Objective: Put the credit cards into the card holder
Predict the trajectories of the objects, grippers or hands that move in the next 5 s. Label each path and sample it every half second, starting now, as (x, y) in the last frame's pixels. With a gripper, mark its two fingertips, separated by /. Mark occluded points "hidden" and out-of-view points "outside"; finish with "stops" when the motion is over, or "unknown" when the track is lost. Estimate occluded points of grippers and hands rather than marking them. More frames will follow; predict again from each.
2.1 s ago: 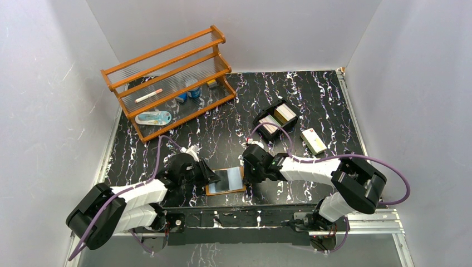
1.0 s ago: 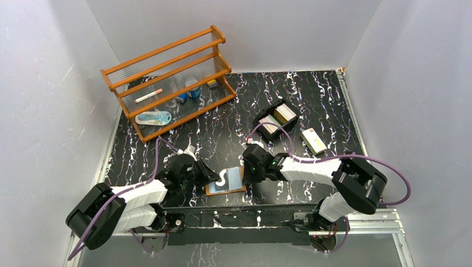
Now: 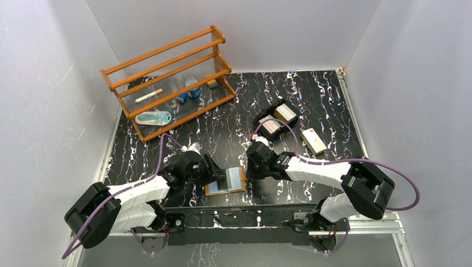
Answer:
robot's right gripper: (247, 176)/(248, 176) (245, 177)/(246, 177) (244, 177)/(245, 177) (243, 177)/(245, 177) (243, 177)/(245, 177) (244, 177)/(245, 177) (244, 177)/(245, 177) (244, 177)/(246, 177) (244, 176)/(245, 176) (239, 172)/(242, 172) (232, 173)/(236, 173)

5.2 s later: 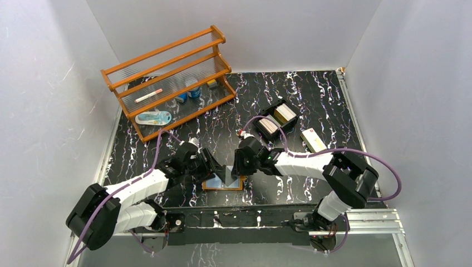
robot's left gripper: (215, 175)/(224, 169) (215, 176)/(223, 170) (216, 175)/(223, 168) (216, 174)/(223, 169) (219, 171)/(222, 167) (221, 170)/(223, 169) (222, 172)/(223, 171) (222, 176)/(223, 175) (223, 178)/(223, 178) stops
robot's right gripper: (232, 173)/(236, 173) (230, 176)/(233, 176) (231, 176)/(236, 175) (232, 175)/(236, 174) (230, 177)/(234, 177) (230, 177)/(234, 177) (231, 177)/(235, 176) (237, 175)/(241, 174) (242, 175)/(245, 175) stops

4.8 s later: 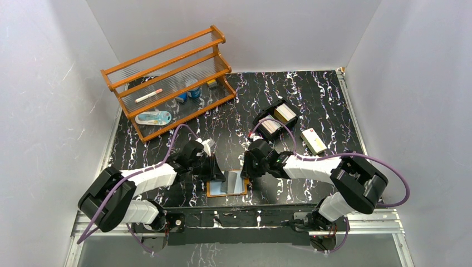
robot's left gripper: (224, 179)/(226, 179) (221, 179)/(228, 177) (224, 181)/(232, 177) (231, 181)/(240, 179) (227, 178)/(234, 176) (224, 181)/(224, 181) (231, 183)/(232, 182) (226, 178)/(232, 177) (213, 167)/(228, 166) (200, 162)/(221, 163) (191, 167)/(211, 170)
robot's right gripper: (242, 174)/(244, 174) (245, 176)/(248, 176) (245, 179)/(248, 179) (243, 181)/(246, 181) (249, 178)/(252, 178) (253, 180)/(255, 180) (247, 183)/(249, 183) (251, 179)/(256, 178) (270, 127)/(275, 127) (278, 111)/(284, 110) (280, 116)/(287, 113)

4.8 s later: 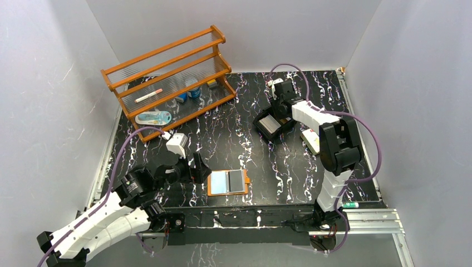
gold credit card: (281, 117) hidden hidden hidden (282, 116) (274, 118) (253, 141) (234, 165) (231, 174) (231, 177) (230, 179)
robot's left gripper: (191, 167)/(211, 170) (190, 167)/(210, 169) (190, 167)/(210, 169) (190, 167)/(210, 169) (189, 170)/(210, 170) (196, 174)/(209, 172) (204, 178)/(207, 177) (209, 183)/(210, 183) stops
robot's right gripper: (280, 116)/(288, 112) (281, 115)/(288, 111) (283, 112)/(286, 110) (283, 111)/(284, 110) (283, 108)/(283, 108) (275, 108)/(275, 108) (250, 149)/(250, 149) (231, 167)/(231, 167) (234, 173)/(234, 173) stops

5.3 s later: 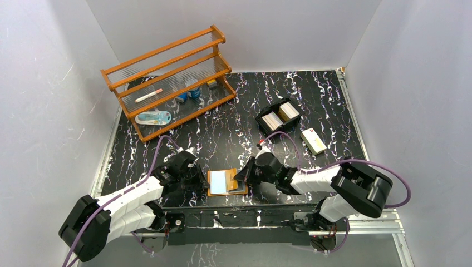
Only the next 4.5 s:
gold credit card: (232, 179) (230, 179) (231, 182) (229, 181) (227, 182) (225, 182) stops
robot's left gripper: (208, 185)/(209, 185) (208, 185)/(209, 185) (208, 185)/(209, 185) (209, 186)/(210, 185) (210, 187)/(211, 187) (211, 187)/(211, 187) (211, 187)/(212, 187) (210, 187)/(212, 186) (205, 184)/(218, 179) (215, 180)/(225, 175)
robot's right gripper: (235, 177)/(235, 177) (233, 177)/(233, 177) (233, 179)/(233, 179) (226, 179)/(227, 179) (231, 179)/(236, 180) (220, 181)/(225, 182) (223, 181)/(230, 181) (221, 181)/(227, 181) (238, 168)/(246, 166) (249, 173)/(255, 171)

